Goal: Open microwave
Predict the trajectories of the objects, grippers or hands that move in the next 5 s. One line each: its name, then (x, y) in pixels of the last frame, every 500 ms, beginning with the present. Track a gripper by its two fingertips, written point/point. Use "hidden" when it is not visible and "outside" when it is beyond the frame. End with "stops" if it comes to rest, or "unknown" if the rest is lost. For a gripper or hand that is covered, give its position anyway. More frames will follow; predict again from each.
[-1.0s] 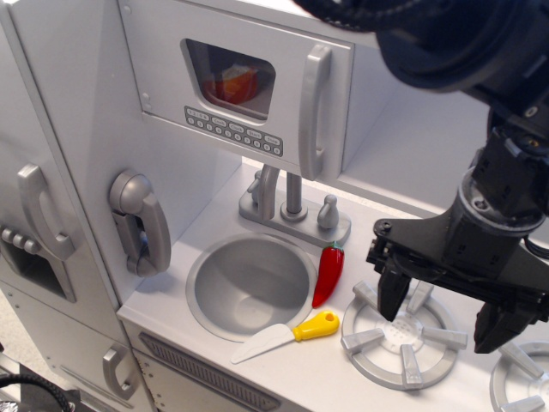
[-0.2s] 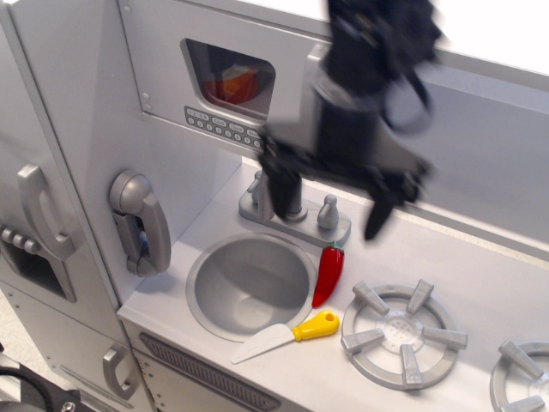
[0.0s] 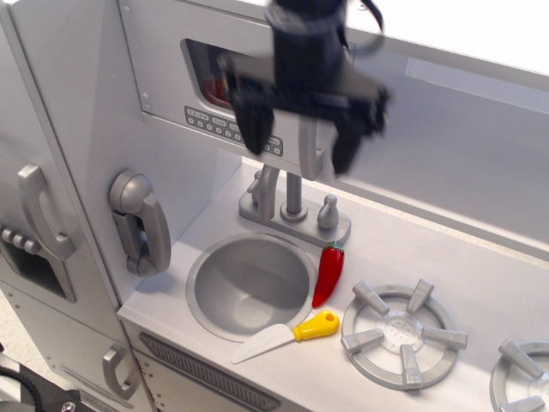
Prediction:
gray microwave door: (238, 89) (238, 89) (238, 89) (237, 90) (230, 95) (211, 106) (211, 106) (211, 106) (211, 106) (181, 120) (139, 137)
black robot gripper: (256, 154)/(340, 174) (256, 118)/(335, 133) (256, 82)/(329, 91) (284, 100)/(320, 107) (278, 114)/(303, 120) (220, 143)/(264, 161) (245, 179)/(327, 216) (348, 166)/(432, 191) (327, 126)/(407, 141) (238, 130)/(312, 150) (170, 171)/(240, 197)

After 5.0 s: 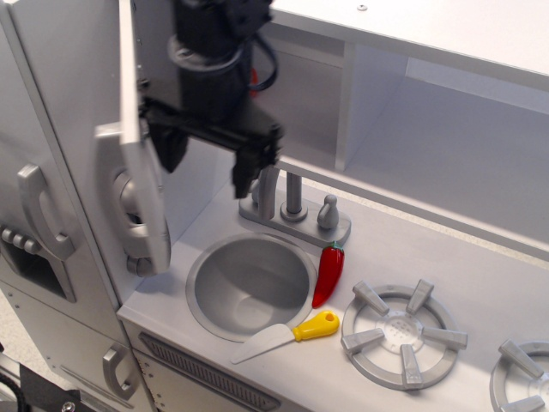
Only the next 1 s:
gray microwave door: (139, 137) (115, 146) (110, 148)
black robot gripper: (170, 171)/(240, 197) (135, 167)/(205, 194) (135, 112)/(208, 132)

